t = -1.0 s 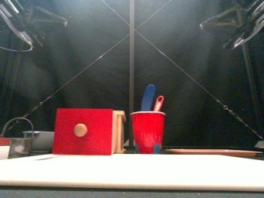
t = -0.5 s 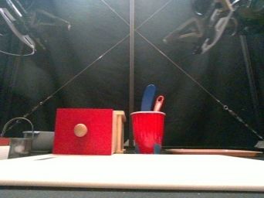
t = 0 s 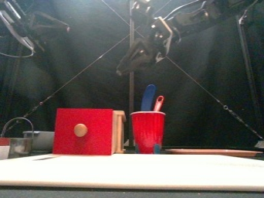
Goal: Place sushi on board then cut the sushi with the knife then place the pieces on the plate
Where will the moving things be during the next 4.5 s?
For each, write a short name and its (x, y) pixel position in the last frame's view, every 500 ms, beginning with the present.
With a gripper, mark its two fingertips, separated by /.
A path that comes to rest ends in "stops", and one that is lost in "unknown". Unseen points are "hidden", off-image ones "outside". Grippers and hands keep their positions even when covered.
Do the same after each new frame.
green toy sushi roll: hidden hidden hidden hidden hidden hidden (98, 105) (126, 74) (160, 104) (154, 127)
left gripper: (68, 29)/(69, 31) (64, 33)/(65, 35) (61, 37)/(62, 39) (59, 41)/(60, 43) (59, 42)/(60, 44) (59, 43)/(59, 45) (59, 45)/(60, 46) (60, 46)/(61, 48) (61, 48)/(62, 50) (63, 51)/(64, 52)
right gripper: (118, 73)/(120, 74) (99, 91)/(101, 92) (89, 105)/(92, 107) (86, 110)/(91, 112) (87, 118)/(91, 119) (87, 120)/(91, 121) (99, 92)/(102, 93) (129, 57)/(130, 59) (163, 87)/(159, 87) (160, 113)/(152, 110)

